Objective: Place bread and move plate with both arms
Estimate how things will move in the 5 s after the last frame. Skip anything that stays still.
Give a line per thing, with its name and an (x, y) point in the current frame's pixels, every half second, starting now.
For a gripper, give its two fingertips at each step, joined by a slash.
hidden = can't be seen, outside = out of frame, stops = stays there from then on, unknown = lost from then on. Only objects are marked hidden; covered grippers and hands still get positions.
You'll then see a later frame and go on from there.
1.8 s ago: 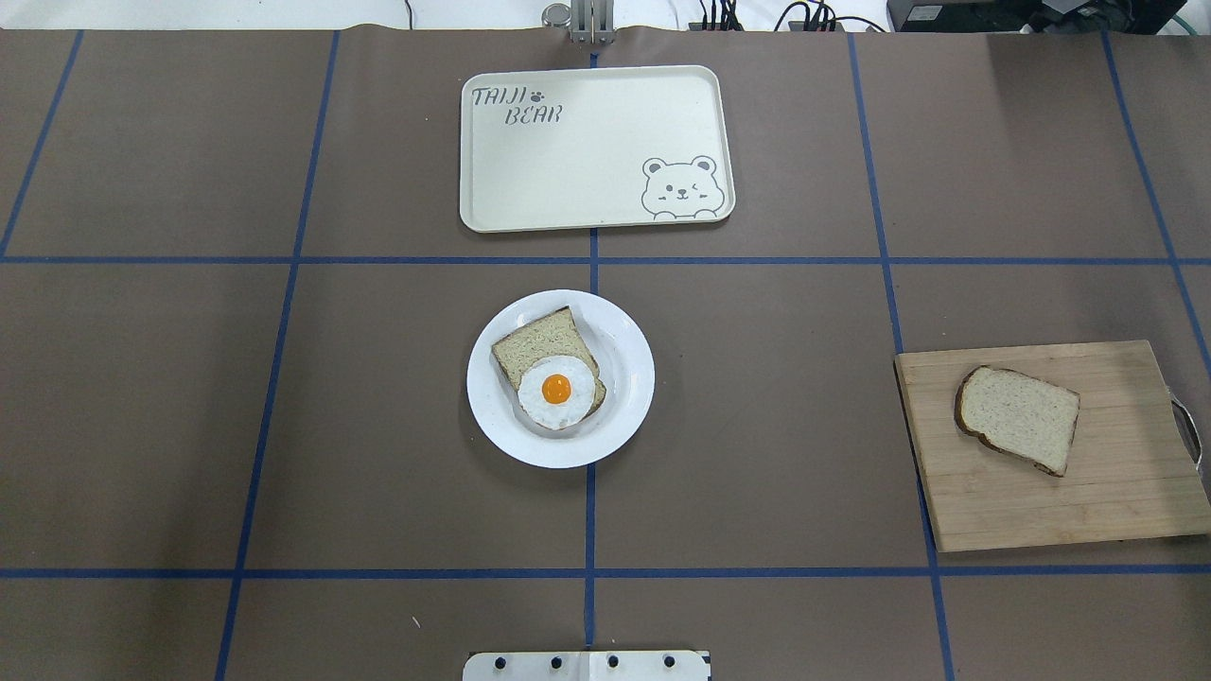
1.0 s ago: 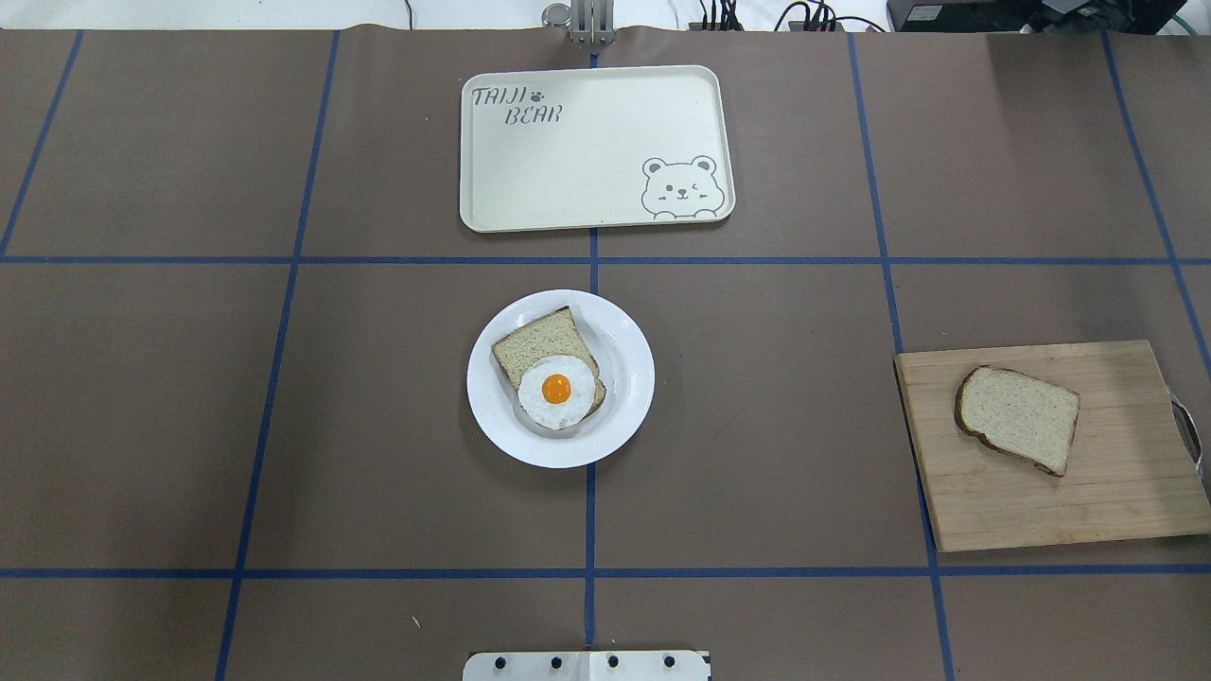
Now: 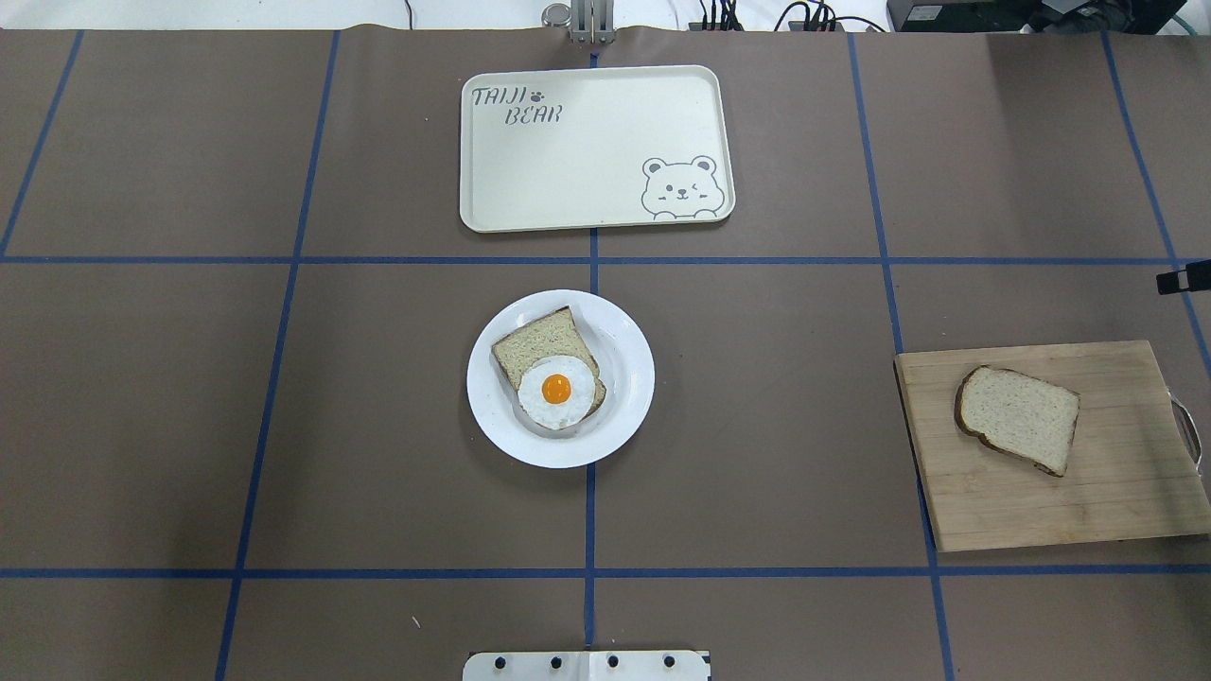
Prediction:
bread slice with dark crust: (1018, 418) (1018, 418) (1018, 418) (1018, 418) (1019, 422) (1020, 428) (1022, 433) (1024, 430) (1028, 420) (1018, 374) (893, 292)
robot's right gripper: (1158, 289)/outside (1094, 349)/(1154, 361) (1060, 384)/(1112, 395) (1057, 397)/(1096, 404) (1048, 406)/(1085, 412) (1051, 414)/(1076, 417) (1066, 422)/(1071, 422) (1068, 420)/(1072, 420) (1078, 395)/(1082, 395) (1067, 343)/(1070, 344) (952, 261)/(955, 263)

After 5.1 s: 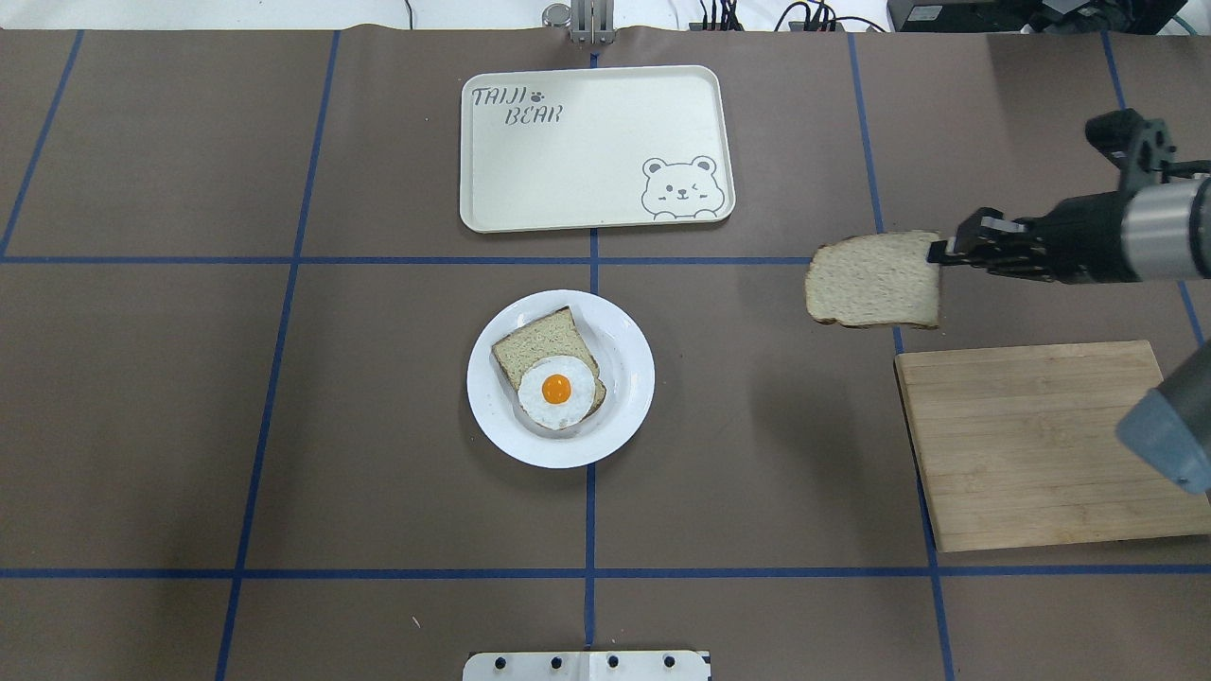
bread slice with dark crust: (874, 280) (726, 301) (581, 322) (574, 337) (567, 351) (561, 366) stops
robot's left gripper: outside outside outside outside outside outside outside outside (127, 259)/(172, 244) (294, 338)/(338, 317) (422, 390)/(464, 367)
robot's right gripper: (924, 255)/(927, 257) (727, 263)/(731, 265) (626, 318)/(629, 321) (592, 351)/(594, 354) (598, 380)/(601, 383) (598, 367)/(623, 386) (644, 270)/(713, 304) (837, 187)/(916, 191) (1084, 167)/(1157, 151) outside outside

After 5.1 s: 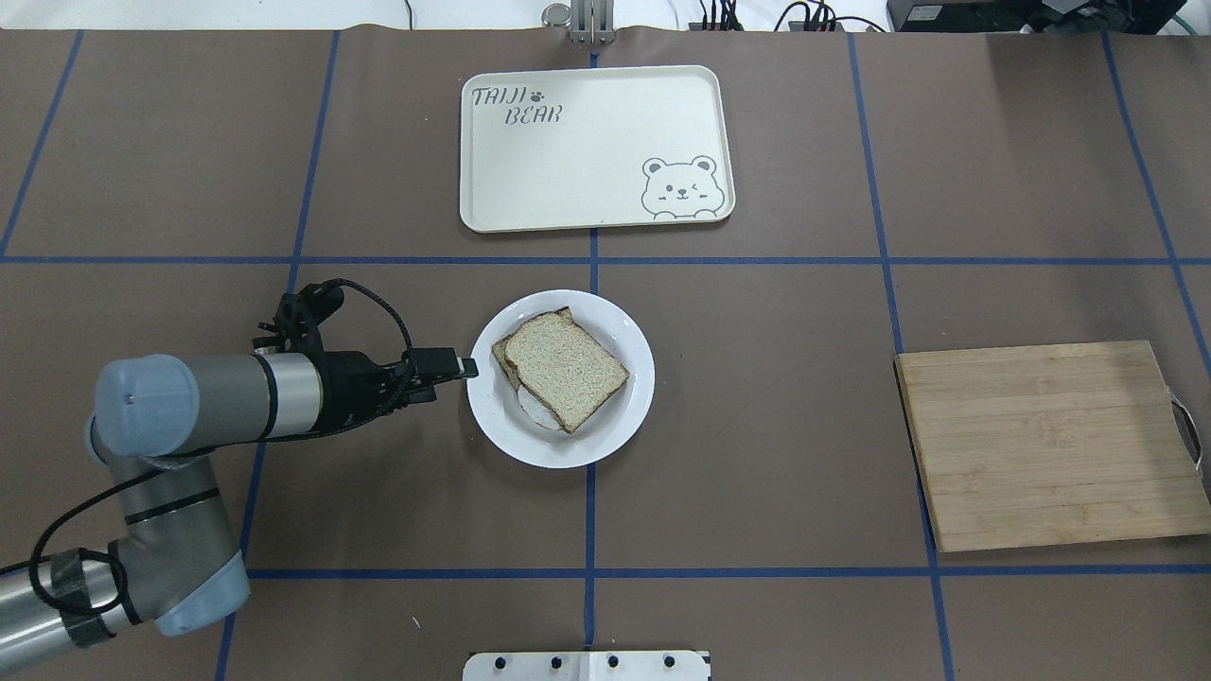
bread slice with dark crust: (564, 369) (571, 369) (572, 369) (587, 373) (602, 378) (610, 334) (611, 239) (595, 126) (594, 110) stops
round white plate: (560, 378) (566, 376) (566, 377) (578, 379) (590, 381) (598, 338) (603, 247) (588, 136) (585, 119) stops
bread slice with fried egg: (549, 367) (554, 367) (555, 367) (567, 370) (579, 373) (586, 331) (588, 243) (576, 134) stops
robot's left gripper: (434, 390)/(474, 367) (477, 384)/(497, 372) (482, 394)/(501, 383) (497, 400)/(514, 391) (520, 410)/(522, 408) (543, 395)/(545, 393) (543, 298)/(544, 296) (546, 180)/(547, 177) (551, 158)/(552, 155) (529, 190)/(544, 167) (459, 232)/(505, 193)

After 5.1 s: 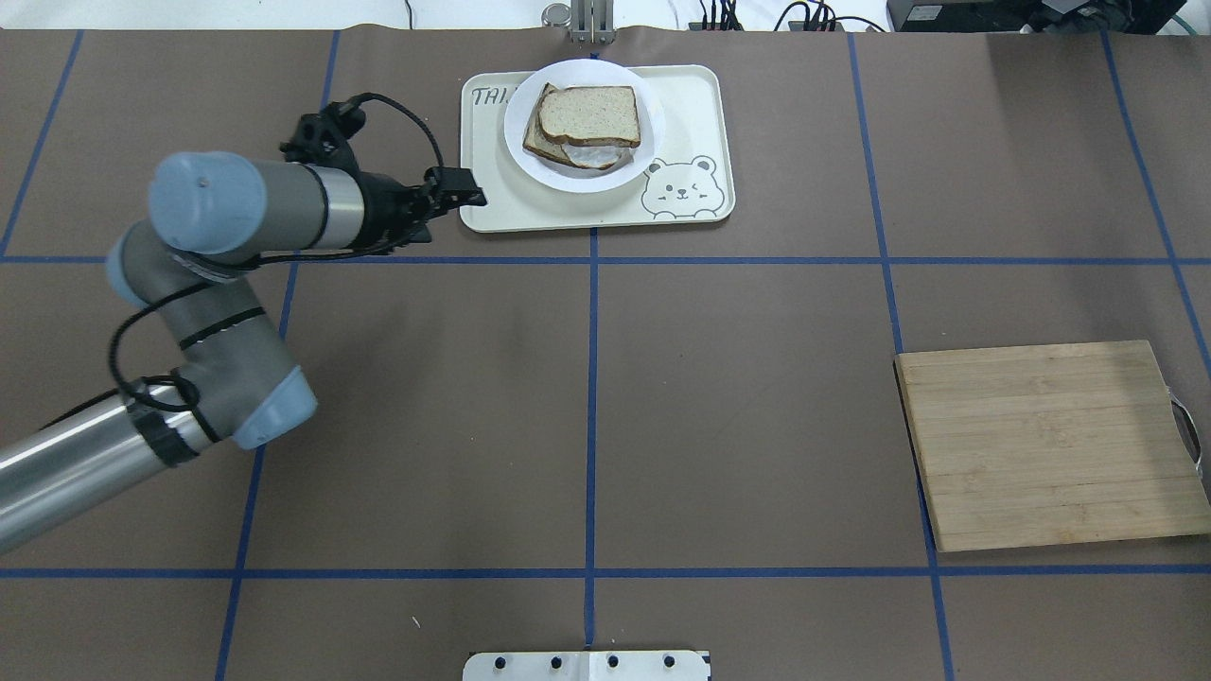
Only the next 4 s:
robot's left gripper: (434, 232)/(483, 198) (190, 211)/(256, 221) outside outside outside outside stops

